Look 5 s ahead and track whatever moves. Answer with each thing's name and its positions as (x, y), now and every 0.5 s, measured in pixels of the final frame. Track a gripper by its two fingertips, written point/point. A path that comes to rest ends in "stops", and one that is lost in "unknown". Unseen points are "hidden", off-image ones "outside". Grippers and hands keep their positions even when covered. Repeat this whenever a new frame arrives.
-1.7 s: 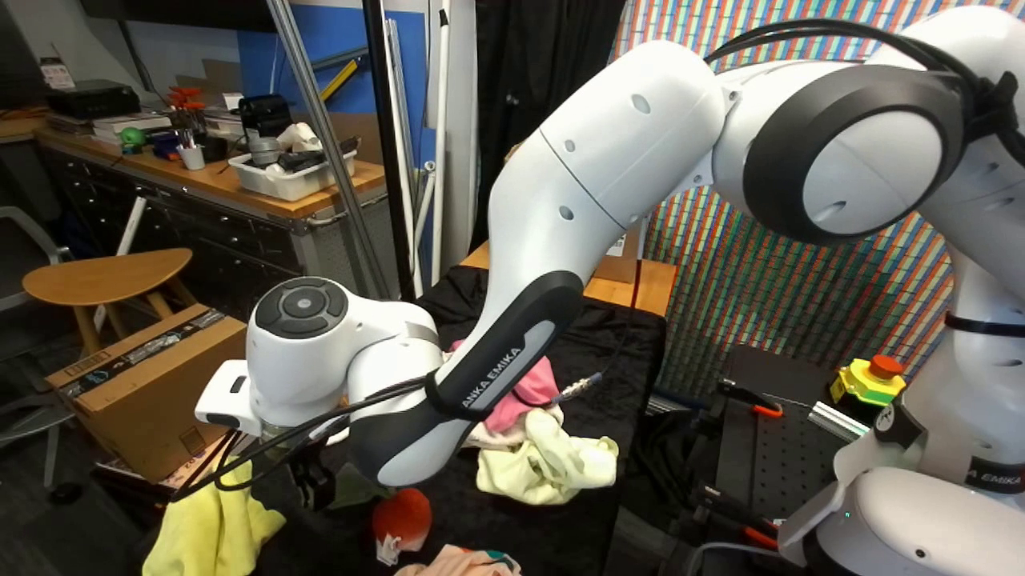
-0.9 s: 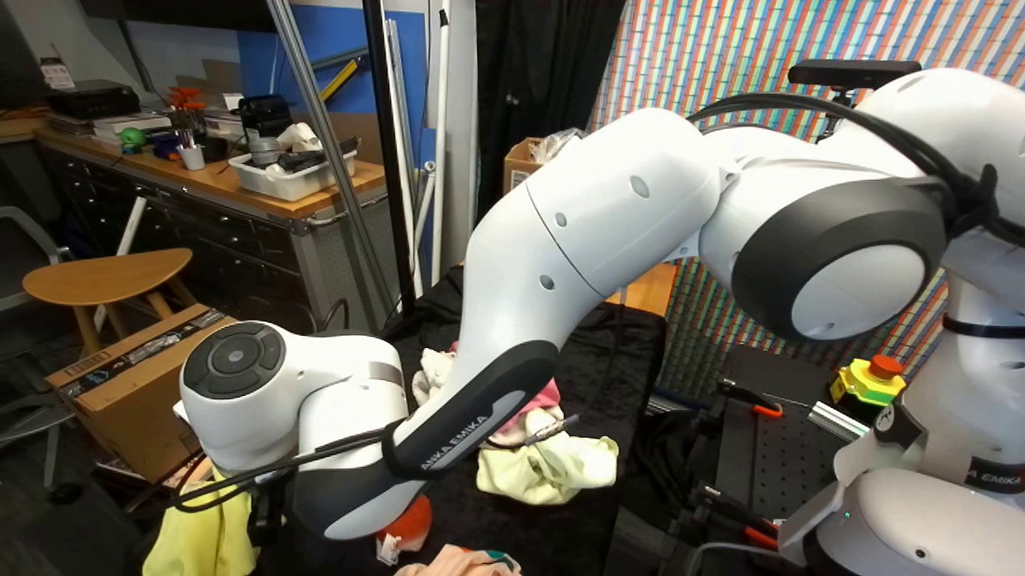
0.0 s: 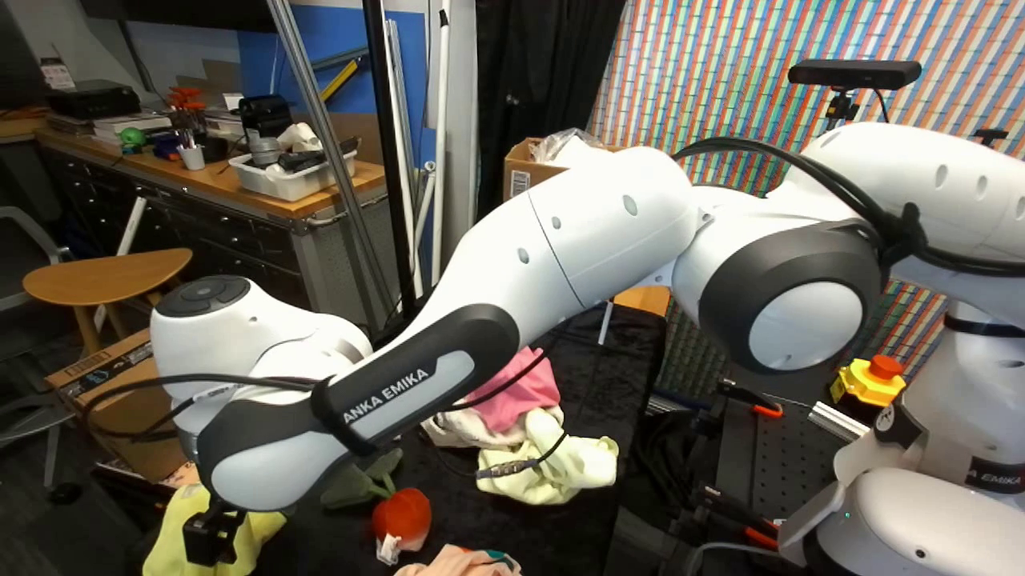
yellow cloth: (211, 531) (211, 531) (212, 531) (214, 531) (215, 531) (237, 502) (259, 473) (291, 423) (322, 388) (360, 366) (416, 350)
gripper: (274, 488)/(231, 553) (280, 482)/(230, 536) (280, 504)/(229, 560) (253, 492)/(214, 531) (258, 492)/(251, 501) (274, 459)/(271, 462) (307, 397)/(305, 401) (311, 333)/(309, 336) (335, 307)/(333, 310) (376, 295)/(376, 298) (425, 285)/(425, 288)

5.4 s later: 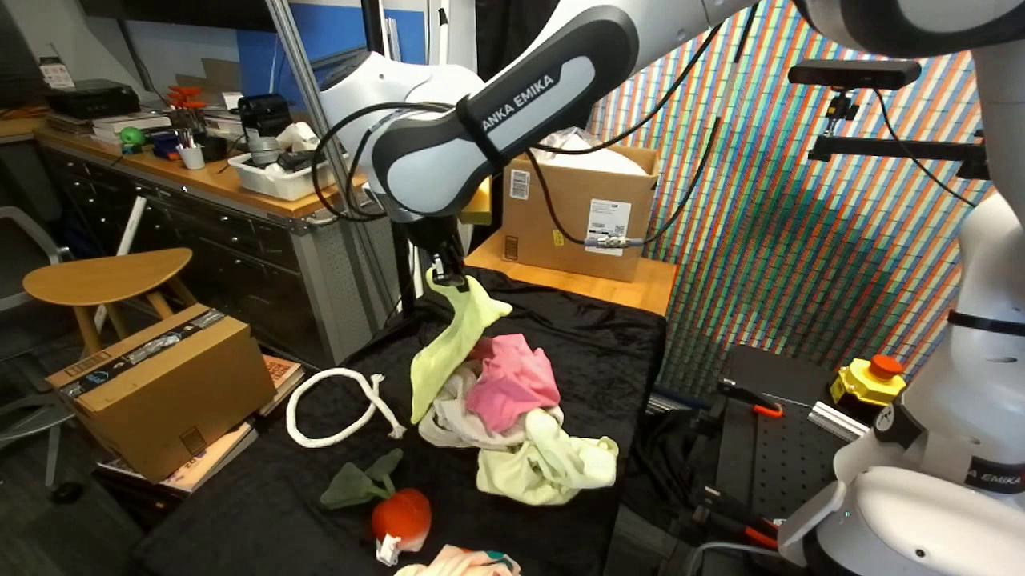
yellow cloth: (452, 341) (459, 351) (466, 362) stops
gripper: (466, 284)/(466, 287) (510, 277)/(512, 295) (496, 267)/(499, 306) (482, 258)/(479, 296) (453, 226)/(441, 258) (428, 242)/(413, 270) (405, 269)/(394, 300) (406, 322)/(401, 360) (449, 380)/(454, 423) (467, 421)/(474, 470) (471, 464)/(475, 522)

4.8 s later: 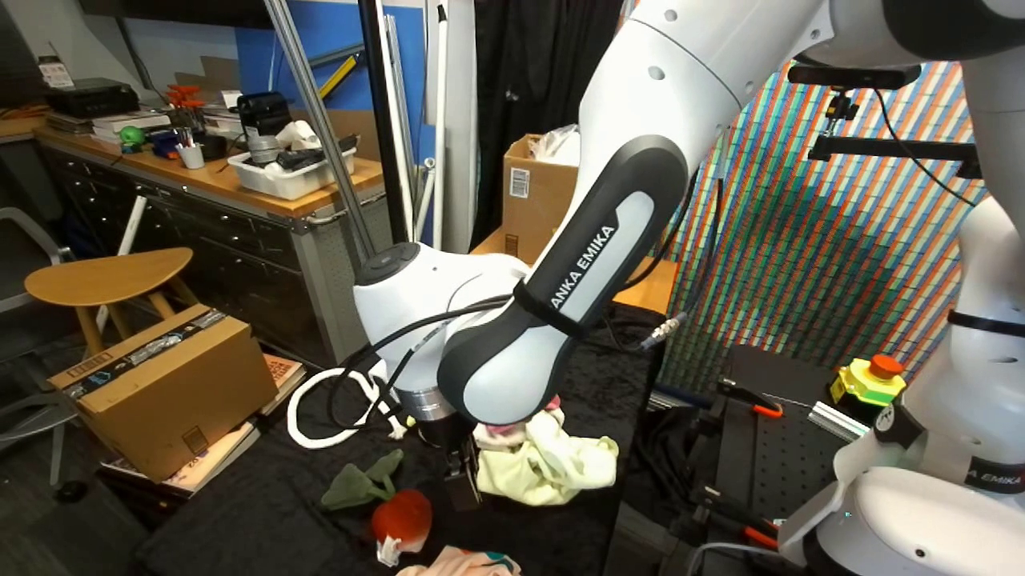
peach printed garment: (460, 565) (460, 565) (460, 565) (460, 565) (460, 565) (457, 567) (449, 567) (437, 561) (417, 507) (396, 452) (379, 388)
gripper: (469, 447)/(474, 502) (472, 484)/(473, 547) (473, 506)/(471, 573) (486, 538)/outside (492, 554)/outside (492, 574)/outside outside (446, 545)/(445, 549) (403, 438)/(402, 441) (387, 348)/(385, 351) (378, 289)/(376, 291)

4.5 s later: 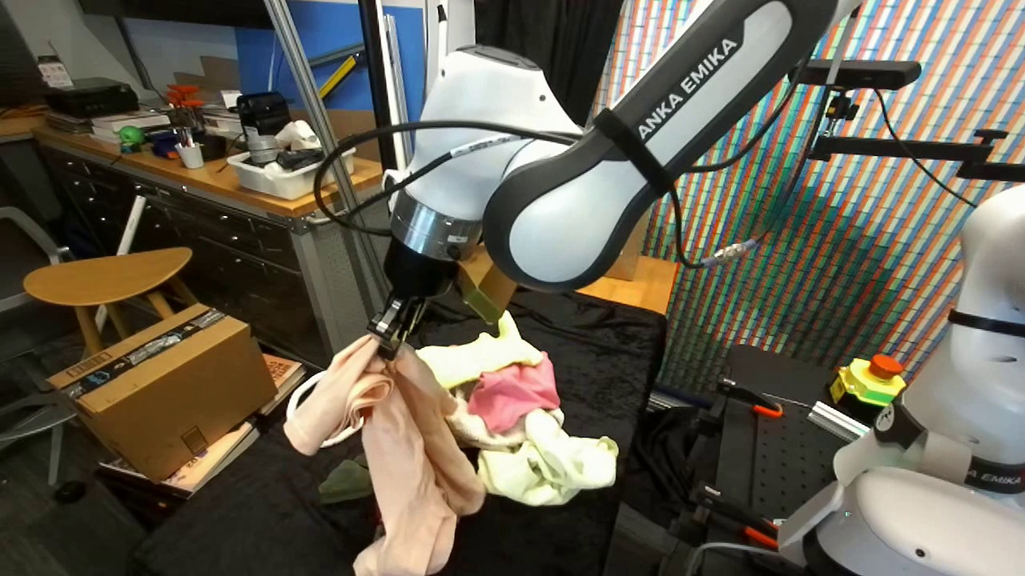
peach printed garment: (397, 456) (380, 392) (362, 329) (354, 300) (363, 340) (368, 367) (366, 379) (364, 391) stops
red plush radish with green leaves: (383, 499) (385, 487) (386, 475) stops
gripper: (388, 353)/(386, 355) (379, 293)/(377, 295) (360, 231)/(357, 232) (343, 204)/(341, 205) (357, 248)/(355, 250) (376, 299)/(374, 301) (395, 309)/(384, 317) (407, 300)/(375, 324) (420, 309)/(386, 341) (438, 365)/(418, 411) (434, 411)/(417, 464)

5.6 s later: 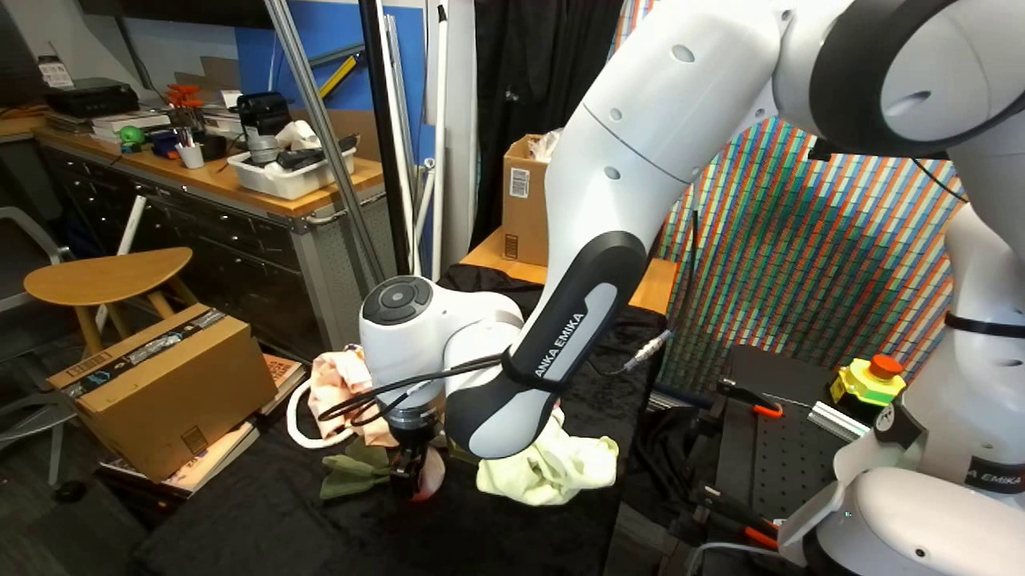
red plush radish with green leaves: (388, 470) (384, 466) (380, 461) (373, 449) (372, 436) (384, 420) (397, 405) (406, 407) (410, 407) (412, 401) (413, 399)
gripper: (430, 434)/(413, 487) (419, 431)/(399, 480) (408, 444)/(399, 464) (398, 443)/(394, 450) (389, 408)/(385, 415) (403, 365)/(399, 371) (420, 367)/(416, 373) (429, 393)/(425, 399) (429, 394)/(425, 399) (433, 386)/(429, 392) (434, 384)/(430, 390)

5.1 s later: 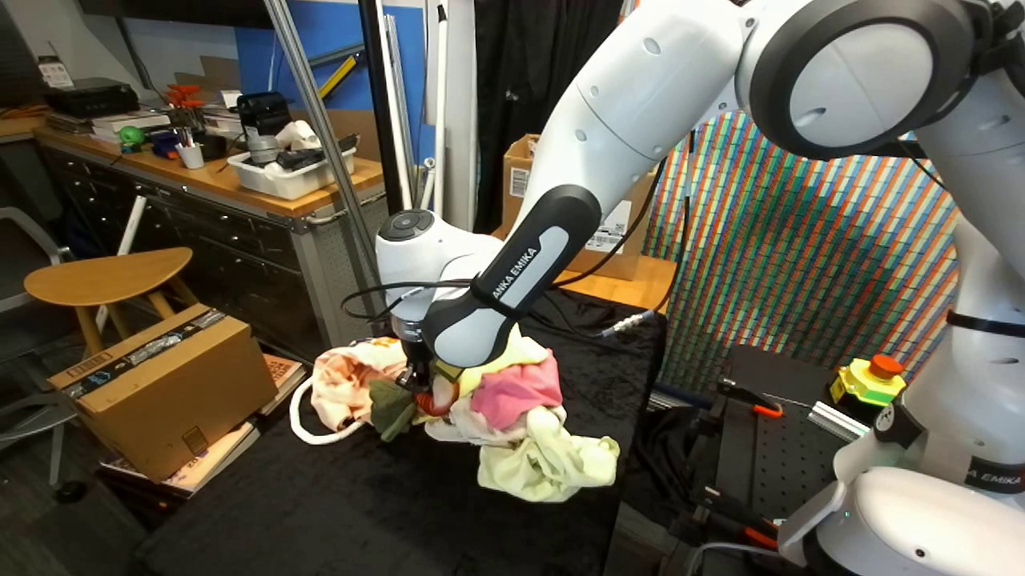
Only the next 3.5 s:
gripper: (435, 383)/(429, 390) (445, 363)/(423, 389) (449, 348)/(420, 381) (454, 338)/(424, 371) (471, 318)/(445, 354) (511, 278)/(491, 317) (556, 223)/(536, 262) (614, 182)/(596, 218)

